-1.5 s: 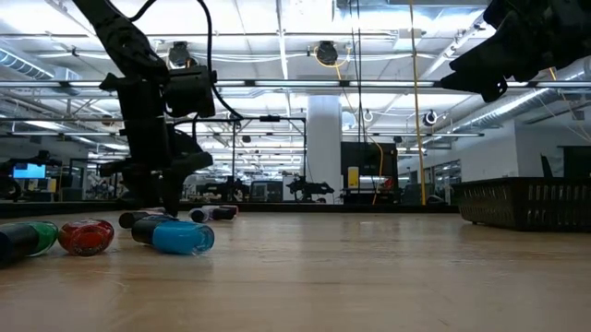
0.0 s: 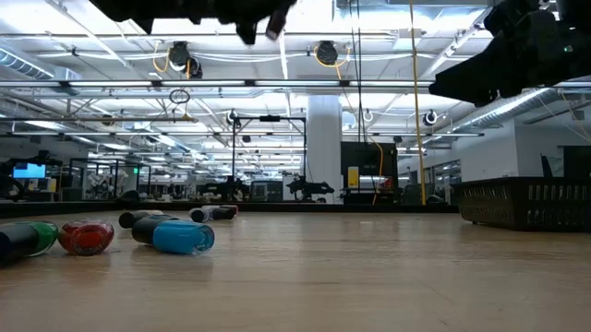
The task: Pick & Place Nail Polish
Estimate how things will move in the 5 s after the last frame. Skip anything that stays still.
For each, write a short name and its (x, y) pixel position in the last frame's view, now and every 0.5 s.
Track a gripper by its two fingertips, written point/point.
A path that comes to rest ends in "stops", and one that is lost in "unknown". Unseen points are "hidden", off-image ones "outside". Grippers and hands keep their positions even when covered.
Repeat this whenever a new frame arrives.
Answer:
mauve nail polish bottle: (276, 21) hidden hidden hidden (282, 28) (304, 61) (311, 64) hidden hidden hidden (370, 100)
robot's left gripper: outside outside outside outside (308, 14)/(305, 10) (320, 34)/(318, 31) (327, 40)/(326, 37) (331, 40)/(330, 37) (331, 44)/(330, 41) (332, 51)/(332, 40) (292, 112)/(303, 104)
robot's right gripper: (432, 79)/(427, 90) (426, 77)/(420, 87) (403, 66)/(399, 86) (384, 104)/(385, 120) (334, 83)/(334, 103) (299, 55)/(305, 77) (296, 57)/(301, 78) (297, 61)/(301, 76) (298, 67)/(300, 75) (299, 86)/(301, 94) (369, 112)/(369, 118)

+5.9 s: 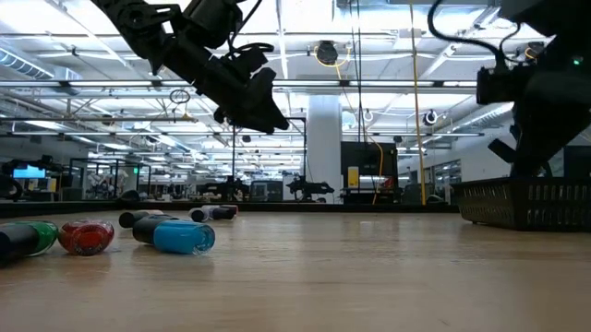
robot's left gripper: (275, 129)/(288, 125) (273, 132)/(286, 128) (237, 163)/(254, 159) (222, 198)/(239, 198) (210, 206)/(227, 208) (228, 213)/(241, 208) (217, 197)/(234, 196) (217, 200)/(236, 199) (211, 216)/(230, 217) (205, 219)/(224, 221) (212, 221)/(217, 222)
robot's right gripper: (514, 181)/(513, 183) (510, 185)/(511, 187) (445, 110)/(448, 119) (412, 60)/(412, 71) (414, 59)/(412, 70) stops

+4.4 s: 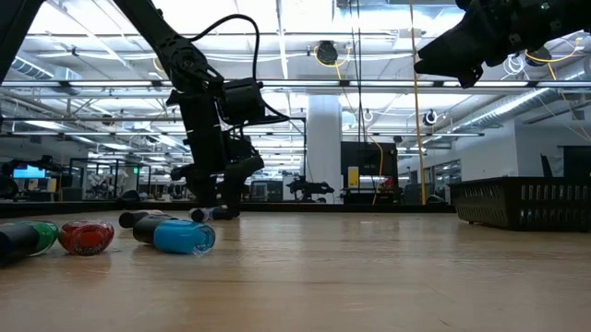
pale pink nail polish bottle: (226, 211) (229, 212) (245, 201) (271, 185) (303, 147) (321, 115) (318, 109) stops
robot's left gripper: (206, 219)/(225, 220) (210, 221)/(218, 222) (225, 218)/(228, 219) (265, 186)/(267, 187) (299, 144)/(299, 148) (317, 116)/(317, 120) (312, 108)/(312, 113) stops
robot's right gripper: (415, 56)/(413, 68) (415, 55)/(413, 68) (415, 56)/(413, 69) (413, 76)/(413, 85) (414, 99)/(416, 107) (399, 95)/(403, 114) (352, 92)/(359, 118) (319, 81)/(326, 109) (316, 81)/(321, 108) (317, 87)/(321, 108) (318, 100)/(322, 115)

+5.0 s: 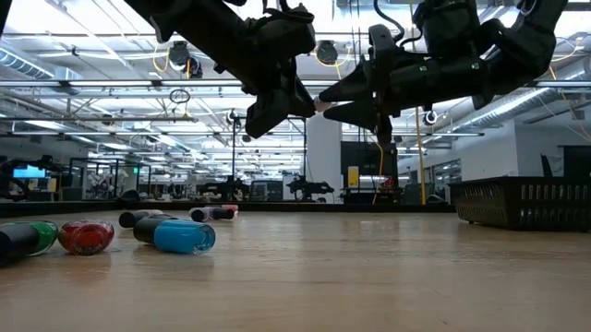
pale pink nail polish bottle: (316, 105) (319, 105) (321, 101) (332, 152) (365, 129) (475, 141) (530, 164) hidden hidden hidden hidden
robot's left gripper: (313, 104)/(313, 108) (316, 104)/(317, 108) (316, 91)/(321, 99) (329, 68)/(347, 76) (326, 71)/(337, 56) (284, 123)/(297, 110) (283, 124)/(296, 112) (283, 124)/(296, 112) (226, 165)/(247, 166) (206, 180)/(227, 179) (202, 202)/(222, 205)
robot's right gripper: (318, 100)/(322, 115) (319, 101)/(320, 107) (320, 101)/(321, 107) (331, 145)/(334, 149) (366, 126)/(367, 129) (477, 117)/(477, 122) (533, 154)/(533, 161) (505, 155)/(507, 164) (419, 44)/(416, 57) (410, 28)/(409, 40) (410, 27)/(409, 37)

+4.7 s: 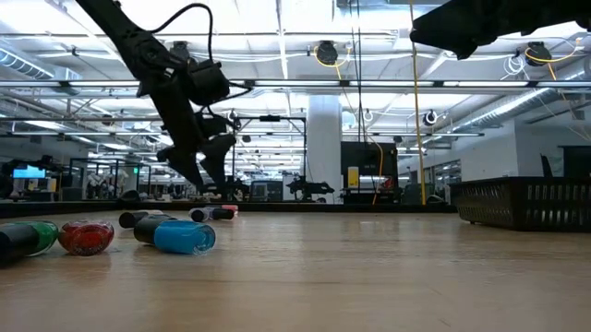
coral red nail polish bottle: (225, 210) (227, 210) (229, 210) (234, 201) (241, 185) (236, 64) (279, 44) (300, 68) hidden hidden (243, 90)
robot's left gripper: (203, 185)/(224, 184) (205, 205)/(223, 210) (211, 213)/(218, 215) (215, 216)/(217, 216) (232, 181)/(233, 183) (226, 60)/(227, 65) (265, 59)/(266, 60) outside outside (242, 102)/(240, 102) (231, 86)/(230, 90)
robot's right gripper: (410, 28)/(409, 39) (410, 27)/(409, 37) (410, 28)/(409, 39) (413, 19)/(409, 33) (413, 22)/(409, 37) (402, 46)/(401, 57) (391, 65)/(393, 75) (391, 65)/(393, 75) (391, 64)/(393, 75) (391, 65)/(393, 75) (377, 72)/(381, 84)

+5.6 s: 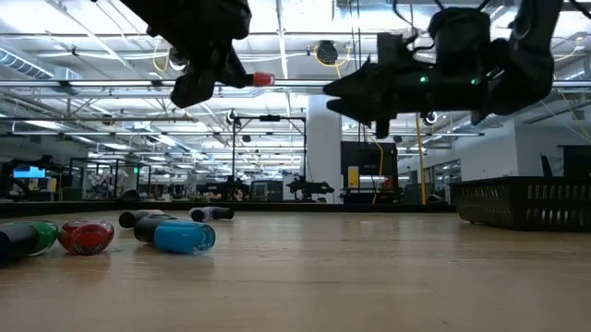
coral red nail polish bottle: (258, 80) (263, 83) (265, 83) (274, 76) (274, 78) (273, 83) (275, 88) (286, 90) (365, 75) (438, 79) (479, 86)
robot's left gripper: (245, 78)/(245, 82) (249, 84)/(248, 88) (251, 81)/(250, 85) (263, 74)/(263, 78) (264, 76)/(264, 79) (268, 78)/(269, 87) (272, 88)/(276, 91) (237, 73)/(238, 65) (207, 105)/(208, 96) (209, 101)/(209, 90) (206, 120)/(207, 109)
robot's right gripper: (322, 92)/(326, 105) (280, 69)/(285, 95) (266, 67)/(272, 95) (266, 68)/(270, 91) (267, 72)/(269, 86) (266, 75)/(267, 82) (268, 91)/(269, 97) (280, 95)/(281, 100) (353, 70)/(352, 76) (454, 60)/(446, 68) (485, 131)/(482, 136)

